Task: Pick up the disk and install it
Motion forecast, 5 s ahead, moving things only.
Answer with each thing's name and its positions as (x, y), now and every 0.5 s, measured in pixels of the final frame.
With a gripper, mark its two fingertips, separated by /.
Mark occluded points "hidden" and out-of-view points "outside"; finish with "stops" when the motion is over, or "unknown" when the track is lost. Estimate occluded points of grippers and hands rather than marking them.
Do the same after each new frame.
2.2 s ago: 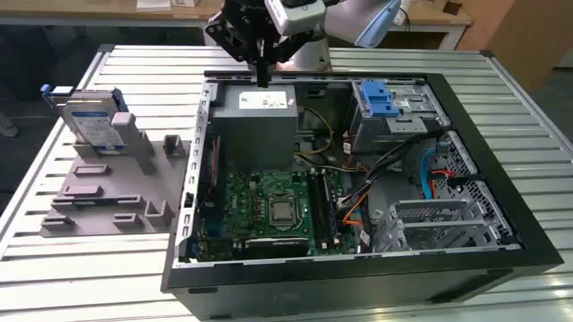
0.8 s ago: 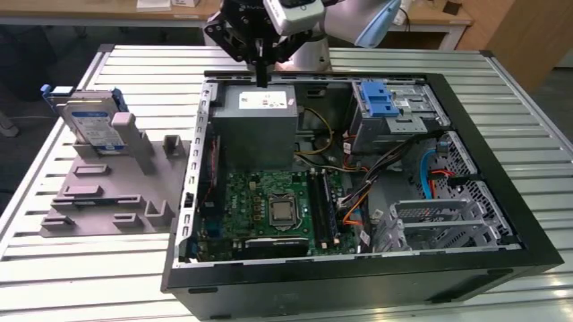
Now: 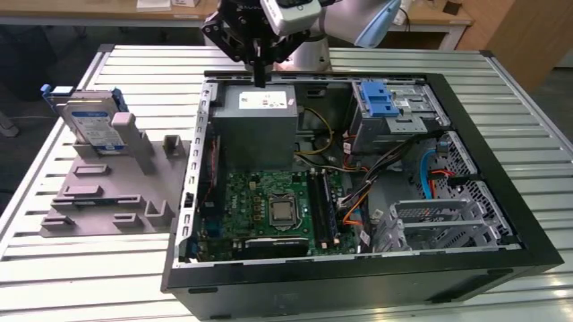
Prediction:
black robot gripper: (258, 86)/(262, 86) (256, 86)/(261, 86) (254, 86)/(259, 86) (253, 86)/(257, 86) (251, 87)/(256, 87) (250, 87)/(254, 87) (248, 88)/(252, 88) (246, 88)/(250, 88) (244, 88)/(249, 88) stops

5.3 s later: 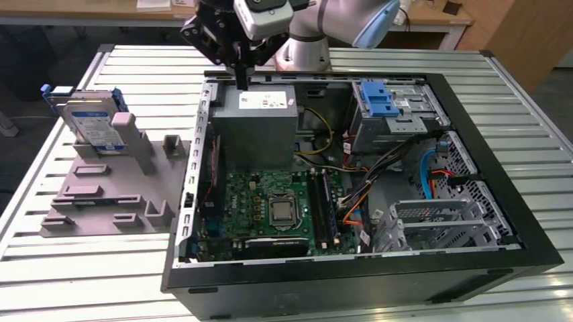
black robot gripper: (240, 89)/(244, 89) (238, 89)/(243, 89) (235, 89)/(240, 89) (232, 89)/(236, 89) (225, 88)/(229, 88) (217, 87)/(222, 87) (215, 86)/(219, 86) (213, 86)/(218, 86) stops

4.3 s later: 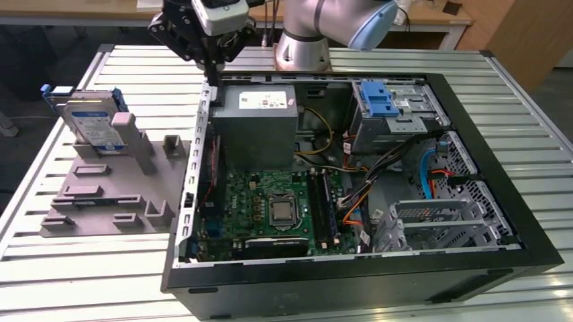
black robot gripper: (211, 85)/(216, 85) (210, 85)/(215, 85) (209, 85)/(214, 85) (204, 83)/(208, 83) (198, 80)/(202, 80) (190, 79)/(195, 79) (183, 77)/(187, 77) (175, 76)/(180, 76) (168, 74)/(172, 74) (164, 73)/(168, 73) (163, 73)/(167, 73)

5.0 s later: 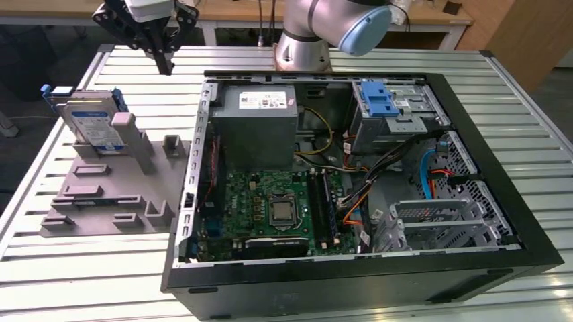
black robot gripper: (163, 73)/(167, 73) (157, 73)/(162, 73) (149, 73)/(154, 73) (141, 73)/(146, 73) (133, 72)/(138, 72) (124, 72)/(129, 72) (116, 73)/(121, 73) (111, 74)/(115, 74) (105, 75)/(109, 75) (101, 76)/(105, 76) (98, 76)/(103, 76)

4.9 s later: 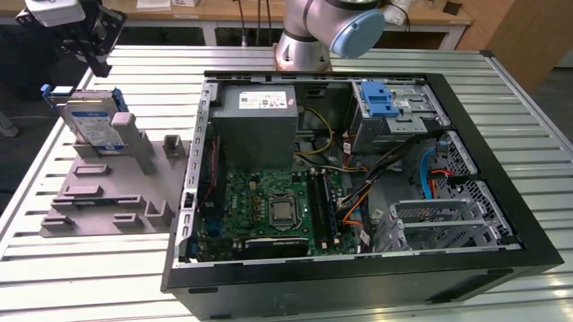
black robot gripper: (99, 76)/(104, 76) (93, 78)/(98, 78) (84, 79)/(89, 79) (72, 81)/(76, 81) (61, 81)/(66, 81) (54, 81)/(58, 81) (50, 81)/(54, 81) stops

